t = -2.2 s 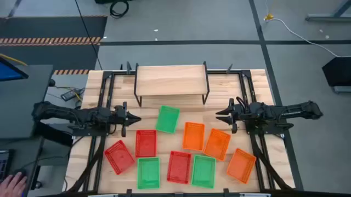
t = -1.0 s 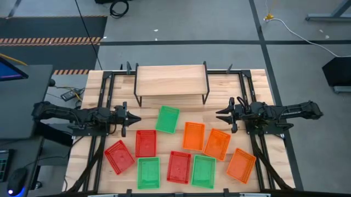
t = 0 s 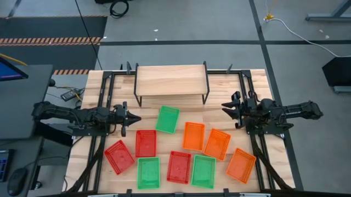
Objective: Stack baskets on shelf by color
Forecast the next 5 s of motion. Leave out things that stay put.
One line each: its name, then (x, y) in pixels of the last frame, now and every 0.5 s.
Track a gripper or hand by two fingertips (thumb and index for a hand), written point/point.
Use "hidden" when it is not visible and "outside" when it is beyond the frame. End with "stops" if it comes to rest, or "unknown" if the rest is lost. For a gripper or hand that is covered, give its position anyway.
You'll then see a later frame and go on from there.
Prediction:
red plastic basket: (146, 143) (146, 143) (146, 143) (146, 143) (146, 143) (146, 143) (146, 143) (146, 143) (146, 143) (146, 142) (145, 135)
robot's left gripper: (141, 118)/(141, 119) (141, 118)/(141, 119) (141, 118)/(141, 119) (141, 118)/(141, 119) (141, 117)/(141, 118) (145, 121)/(144, 126) (147, 129)/(144, 137) (144, 136)/(142, 144) (144, 122)/(144, 130) (144, 124)/(144, 132) (143, 124)/(143, 124)
robot's right gripper: (222, 108)/(221, 104) (222, 108)/(221, 104) (222, 108)/(221, 104) (222, 108)/(221, 104) (222, 108)/(221, 104) (222, 107)/(221, 104) (228, 103)/(227, 99) (228, 96)/(229, 92) (227, 97)/(227, 94) stops

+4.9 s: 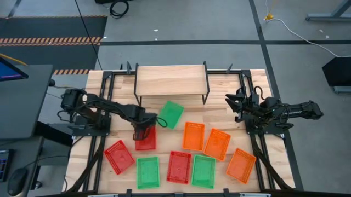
red plastic basket: (145, 137) (145, 125) (147, 98) (147, 83) (146, 80) stops
robot's left gripper: (143, 126)/(143, 126) (144, 113)/(144, 113) (146, 80)/(146, 80) (146, 70)/(146, 70) (144, 66)/(144, 68) (143, 63)/(143, 68) (143, 62)/(143, 69) (145, 73)/(145, 80) (162, 104)/(160, 111) (164, 117)/(161, 122) (167, 122)/(164, 125)

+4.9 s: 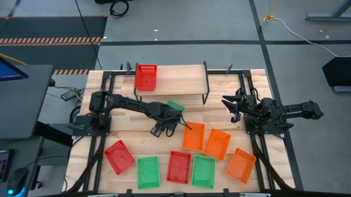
red plastic basket: (146, 77) (146, 77) (146, 70) stops
green plastic basket: (171, 114) (175, 110) (178, 93) (172, 80) (169, 73) (171, 74) stops
robot's left gripper: (167, 122)/(164, 126) (168, 120)/(168, 120) (173, 109)/(173, 109) (169, 92)/(169, 93) (167, 86)/(167, 86) (168, 85)/(168, 87) (170, 80)/(170, 84) (180, 85)/(179, 90) (180, 100)/(179, 103) (176, 101)/(176, 104) (173, 100)/(173, 103)
robot's right gripper: (221, 100)/(222, 96) (221, 100)/(222, 96) (221, 100)/(222, 96) (221, 100)/(222, 96) (221, 100)/(222, 96) (221, 100)/(222, 96) (218, 99)/(220, 96) (211, 100)/(213, 97) (201, 100)/(203, 97) (201, 96)/(203, 94) (200, 100)/(201, 96)

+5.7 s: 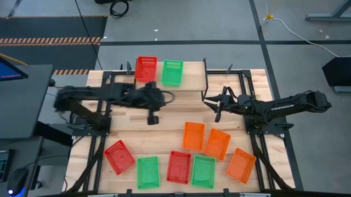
orange plastic basket: (194, 136) (194, 136) (194, 136) (194, 136) (194, 136) (196, 130) (197, 109) (196, 84) (196, 75) (197, 73) (195, 72)
hand on the right: outside outside outside outside outside outside outside outside (232, 195)/(229, 187) (231, 191)/(227, 176) (230, 191)/(227, 175)
robot's left gripper: (165, 104)/(165, 104) (147, 107)/(147, 108) (144, 111)/(144, 111) (143, 118)/(143, 119) (143, 123)/(143, 124) stops
robot's right gripper: (204, 101)/(205, 98) (195, 103)/(196, 99) (192, 126)/(192, 122) (199, 123)/(199, 118) (195, 127)/(195, 121) (197, 121)/(197, 120) (194, 94)/(194, 93) (199, 69)/(199, 69) (197, 66)/(197, 66) (195, 62)/(195, 59) (196, 64)/(196, 58)

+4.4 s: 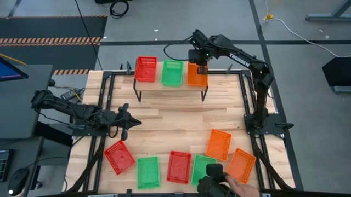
robot's left gripper: (142, 122)/(142, 123) (142, 123)/(142, 123) (142, 122)/(142, 123) (142, 122)/(142, 123) (143, 136)/(143, 137) (145, 163)/(144, 165) (145, 183)/(145, 184) (148, 193)/(147, 195) (148, 189)/(148, 192) (147, 187)/(146, 194) (146, 188)/(145, 194)
robot's right gripper: (197, 62)/(197, 61) (195, 63)/(195, 57) (195, 72)/(196, 66) (194, 115)/(195, 109) (196, 151)/(196, 144) (199, 172)/(199, 163) (207, 185)/(207, 176) (204, 185)/(204, 177) (203, 176)/(201, 168) (203, 172)/(202, 164) (195, 179)/(194, 171)

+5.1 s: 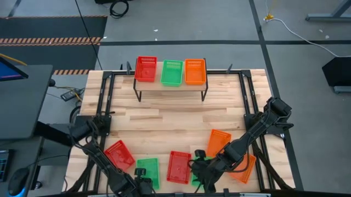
green plastic basket: (148, 174) (151, 162) (162, 128) (175, 89) (175, 67) (174, 66) (175, 67) (174, 68) (174, 69) (173, 71) (172, 72)
robot's left gripper: (146, 187)/(145, 193) (147, 177)/(147, 178) (161, 144)/(161, 145) (170, 104)/(170, 104) (169, 79)/(169, 79) (171, 81)/(171, 81) (169, 78)/(169, 79) (169, 79)/(169, 80) (169, 78)/(169, 80) stops
robot's right gripper: (193, 182)/(191, 173) (193, 183)/(191, 174) (198, 180)/(196, 172) (201, 180)/(200, 172) (203, 175)/(201, 168) stops

